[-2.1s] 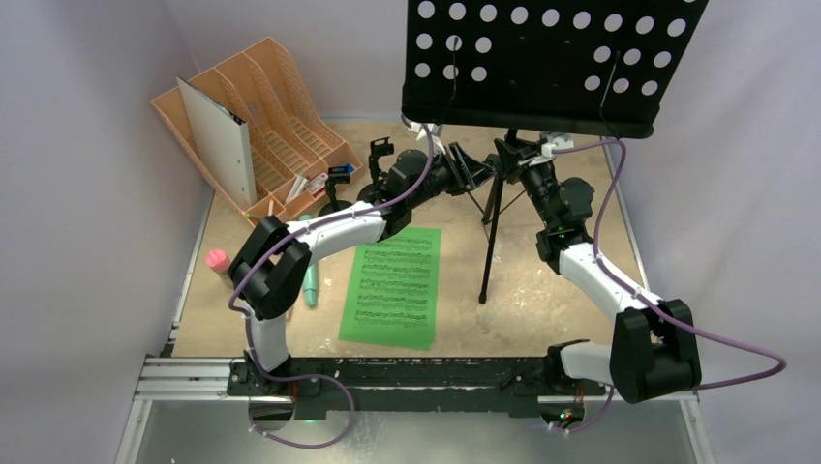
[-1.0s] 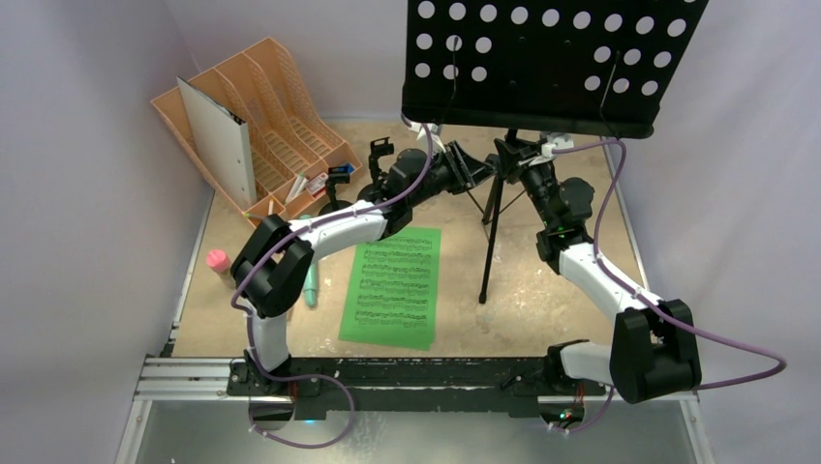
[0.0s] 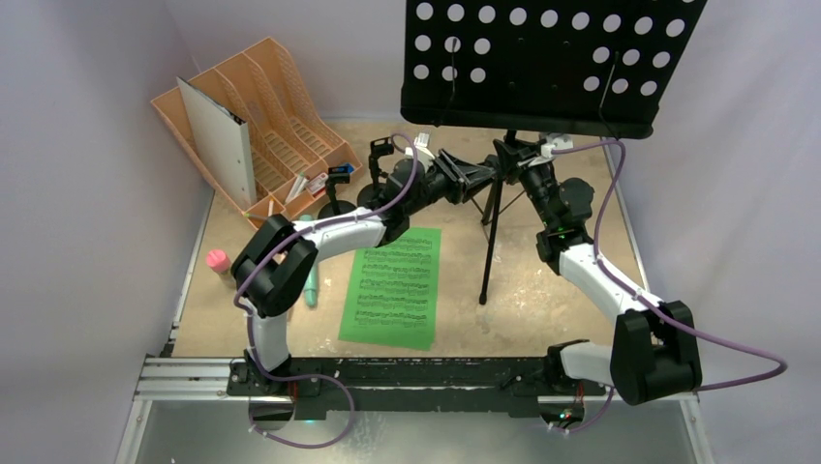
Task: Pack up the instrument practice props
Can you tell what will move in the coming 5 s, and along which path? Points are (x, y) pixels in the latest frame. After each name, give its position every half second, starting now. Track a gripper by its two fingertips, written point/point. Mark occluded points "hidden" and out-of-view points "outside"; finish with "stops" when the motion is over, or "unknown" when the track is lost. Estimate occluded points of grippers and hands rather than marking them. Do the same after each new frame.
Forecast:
robot's left gripper: (492, 178)/(494, 172) (487, 183)/(489, 173) (469, 173)/(480, 184) (477, 164)/(486, 188) (492, 159)/(495, 177) stops

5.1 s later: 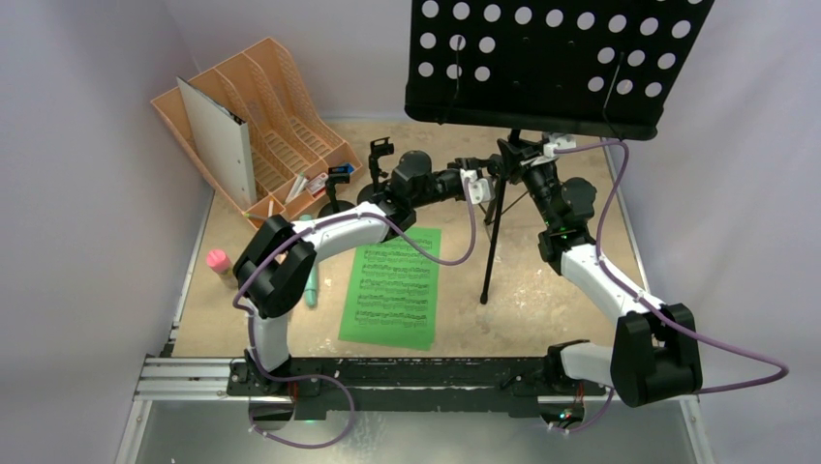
robot's left gripper: (495, 163)/(498, 176) (495, 163)/(500, 175) (493, 170)/(501, 174) (495, 174)/(500, 172) (490, 172)/(498, 170) (489, 158)/(496, 156) (489, 167)/(496, 165) stops

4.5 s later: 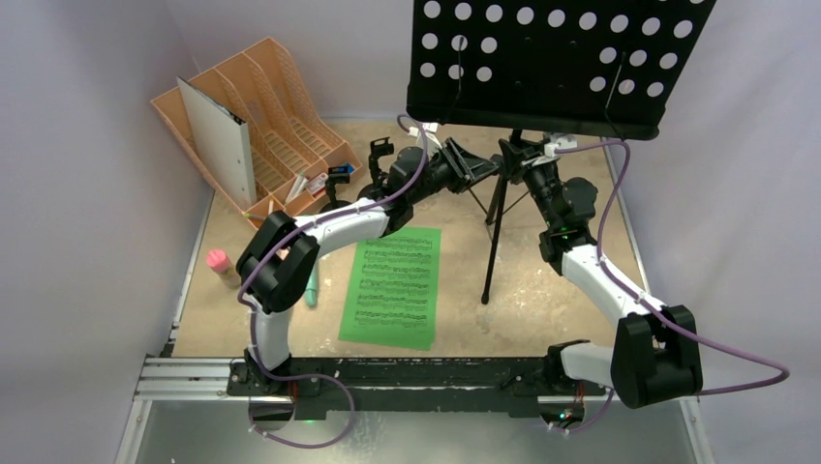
robot's left gripper: (494, 171)/(498, 166) (493, 174)/(495, 167) (489, 177)/(489, 167) (448, 171)/(456, 167) (459, 161)/(468, 176) (475, 166)/(478, 183) (483, 166)/(484, 173) (475, 160)/(476, 173) (469, 166)/(471, 179) (465, 156)/(470, 173) (470, 153)/(478, 176)
robot's right gripper: (499, 139)/(507, 136) (498, 140)/(505, 137) (494, 141)/(501, 138) (481, 141)/(512, 128) (498, 158)/(535, 151) (495, 196)/(521, 194) (492, 205)/(496, 205) (485, 197)/(489, 196) (485, 197)/(489, 196) (489, 204)/(500, 201) (498, 162)/(526, 155)

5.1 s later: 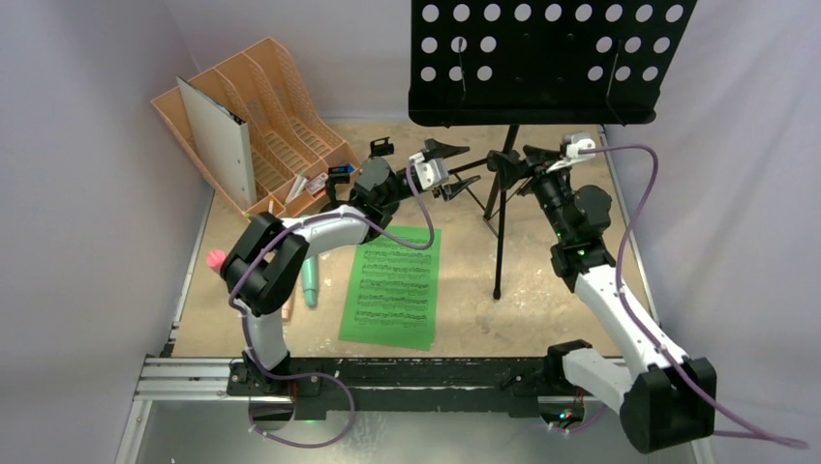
robot's left gripper: (470, 149)/(479, 175) (483, 154)/(488, 180) (490, 155)/(493, 177) (499, 160)/(501, 176) stops
robot's right gripper: (496, 152)/(524, 145) (491, 137)/(506, 133) stops

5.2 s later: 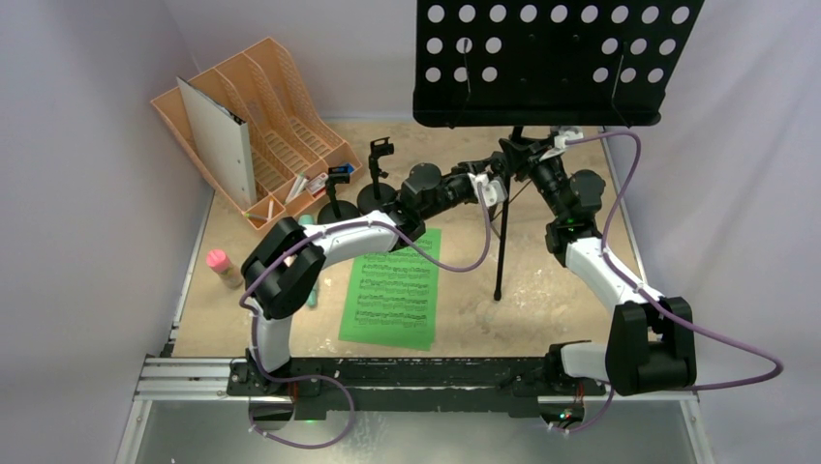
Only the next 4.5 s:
robot's left gripper: (495, 161)/(499, 171) (494, 163)/(500, 171) (491, 170)/(496, 167) (487, 173)/(494, 166) (469, 163)/(483, 181) (481, 156)/(488, 179) (491, 160)/(495, 177) (493, 165)/(497, 174) (486, 171)/(493, 172) (489, 175)/(491, 169)

